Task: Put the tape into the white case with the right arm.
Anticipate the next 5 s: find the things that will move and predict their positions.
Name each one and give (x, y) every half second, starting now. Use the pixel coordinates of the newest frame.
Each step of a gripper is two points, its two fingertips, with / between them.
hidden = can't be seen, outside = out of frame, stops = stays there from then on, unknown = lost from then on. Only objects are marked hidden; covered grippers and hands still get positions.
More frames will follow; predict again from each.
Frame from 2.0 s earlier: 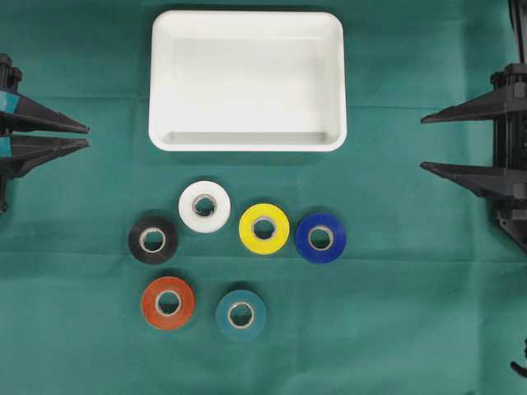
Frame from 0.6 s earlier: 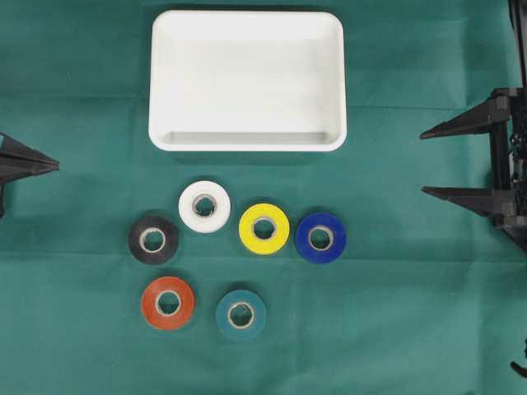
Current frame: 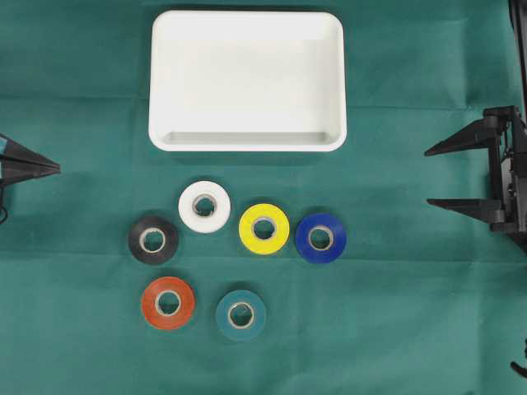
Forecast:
robot's right gripper: (435, 199)/(434, 160) (435, 204)/(433, 164) (427, 220)/(422, 180) (400, 223)/(394, 181) (323, 234)/(317, 193) (242, 244)/(238, 205) (211, 248)/(209, 209) (211, 248)/(209, 211) (211, 247)/(210, 211) (210, 235)/(209, 225) (212, 230)/(212, 223)

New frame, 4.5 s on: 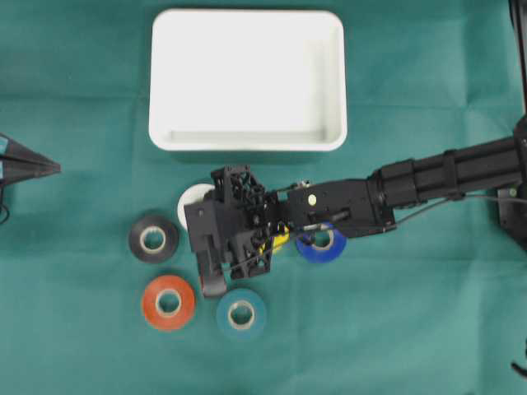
white tape roll: (203, 209) (200, 205) (198, 201) (194, 159) (196, 88) (203, 47) (201, 57) (200, 66) stops
robot's right gripper: (210, 235)/(209, 225) (213, 230)/(212, 223) (210, 223)/(209, 216) (200, 185)/(200, 178) (202, 95)/(204, 88) (207, 62)/(209, 56) (202, 79)/(214, 41) (227, 92)/(238, 55) (312, 116)/(323, 79) (384, 142)/(393, 103) (430, 150)/(442, 114)

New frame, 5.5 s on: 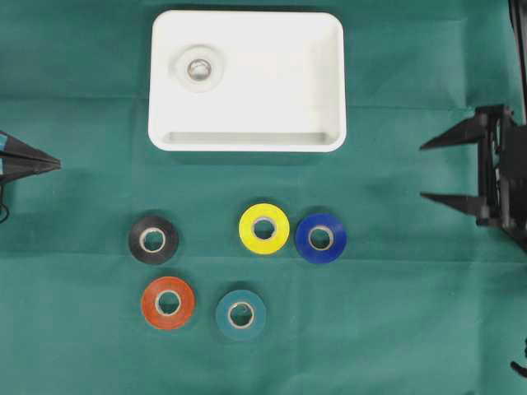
blue tape roll: (320, 238) (320, 238) (320, 238) (320, 238) (320, 238) (320, 237) (320, 236) (319, 234) (317, 218) (312, 184) (312, 133)
robot's right gripper: (429, 190)/(431, 150) (435, 234)/(427, 194) (415, 243)/(405, 203) (370, 263)/(357, 224) (345, 273)/(332, 235) (342, 273)/(330, 237) (335, 259)/(331, 249) (332, 255)/(330, 249) (331, 250)/(329, 244) (332, 233)/(331, 226) (318, 153)/(319, 146)

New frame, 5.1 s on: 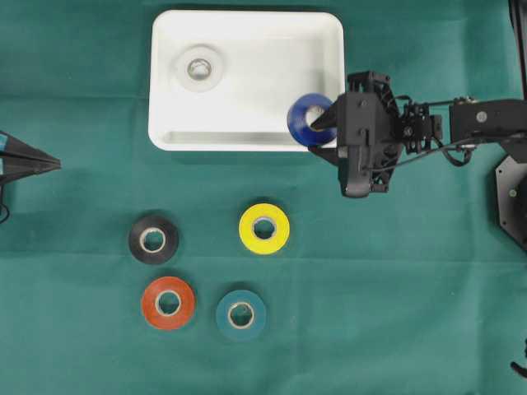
blue tape roll: (313, 119) (315, 112) (282, 112) (272, 114) stops
robot's right gripper: (319, 143)/(319, 137) (320, 135)/(321, 129) (317, 148)/(322, 117) (355, 156)/(360, 124) (415, 162)/(420, 129) (427, 165)/(432, 133) (430, 210)/(427, 176) (419, 215)/(415, 182) (370, 229)/(364, 196) (307, 249)/(299, 217) (277, 260)/(269, 228)

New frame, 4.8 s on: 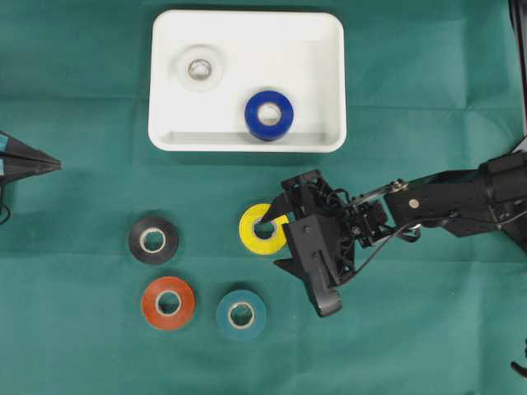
yellow tape roll: (263, 229) (263, 229) (263, 229) (260, 228) (259, 204) (258, 180) (260, 147) (266, 101) (271, 55) (264, 63) (262, 67)
robot's right gripper: (281, 258)/(273, 225) (281, 260)/(273, 229) (275, 259)/(267, 229) (271, 250)/(269, 243) (274, 237)/(273, 230) (274, 227)/(273, 220) (266, 148)/(267, 141) (269, 76)/(271, 70) (272, 68)/(274, 61) (268, 78)/(279, 45) (295, 90)/(307, 57)

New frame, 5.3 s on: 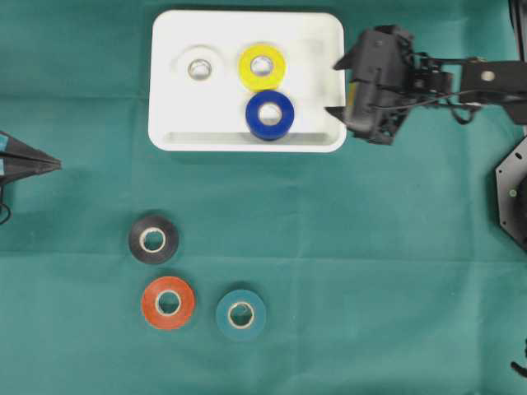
robot's right gripper: (333, 105)/(343, 72) (387, 127)/(398, 94) (408, 137)/(419, 103) (410, 181)/(412, 145) (427, 218)/(421, 181) (412, 225)/(405, 188) (345, 258)/(334, 222) (278, 286)/(267, 250) (237, 303)/(226, 267) (237, 310)/(225, 275) (239, 303)/(229, 268)

